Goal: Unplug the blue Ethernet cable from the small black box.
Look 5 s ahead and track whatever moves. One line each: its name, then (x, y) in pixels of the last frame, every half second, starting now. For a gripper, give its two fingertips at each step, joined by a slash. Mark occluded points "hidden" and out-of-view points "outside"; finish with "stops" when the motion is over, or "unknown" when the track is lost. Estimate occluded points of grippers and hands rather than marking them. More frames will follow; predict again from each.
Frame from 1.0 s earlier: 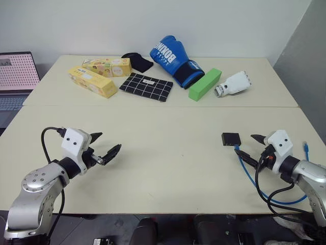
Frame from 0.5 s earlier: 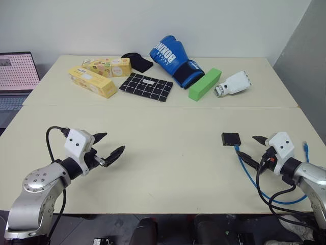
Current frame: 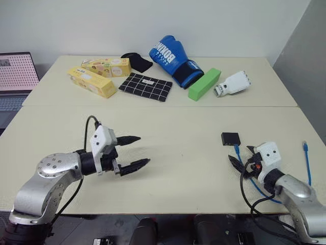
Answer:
small black box: (231, 139) (231, 139) (232, 139) (233, 140) (231, 138) (227, 137) (195, 131) (169, 143) (165, 143) (163, 145) (161, 145)
blue Ethernet cable: (279, 180) (279, 180) (280, 179) (282, 180) (282, 179) (281, 178) (263, 157) (242, 151) (239, 150) (238, 150) (236, 150)
left gripper: (141, 138)/(150, 159) (151, 140)/(158, 164) (147, 138)/(155, 159) (146, 138)/(155, 157) (150, 140)/(158, 160) (152, 141)/(159, 162) (154, 139)/(160, 154) (159, 138)/(163, 148) (164, 139)/(165, 145) (163, 141)/(164, 146) (161, 143)/(163, 148)
right gripper: (247, 146)/(228, 155) (243, 147)/(226, 152) (240, 148)/(235, 150) (229, 128)/(224, 131) (236, 137)/(231, 140) (238, 141)/(234, 144) (208, 129)/(207, 133) (181, 132)/(181, 137) (177, 132)/(178, 137) (175, 130)/(177, 141) (178, 128)/(177, 146)

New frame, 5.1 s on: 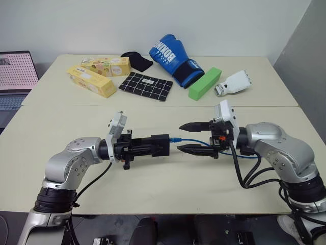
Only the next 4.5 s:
small black box: (160, 145) (160, 148) (159, 149) (159, 151) (155, 151) (145, 149) (135, 146) (125, 136) (119, 133) (114, 131)
blue Ethernet cable: (236, 151) (236, 152) (235, 153) (235, 155) (234, 154) (232, 149) (229, 144) stops
left gripper: (161, 143)/(162, 149) (161, 146)/(162, 151) (160, 147)/(162, 152) (160, 148)/(162, 154) (156, 148)/(158, 153) (145, 146)/(148, 150) (135, 143)/(139, 148) (123, 136)/(131, 141) (113, 136)/(126, 142) (103, 141)/(120, 148)
right gripper: (179, 128)/(177, 148) (173, 133)/(169, 150) (170, 137)/(167, 151) (171, 142)/(168, 150) (170, 141)/(168, 147) (169, 132)/(164, 138) (167, 122)/(160, 130) (171, 117)/(163, 133) (170, 119)/(164, 138) (171, 122)/(166, 143)

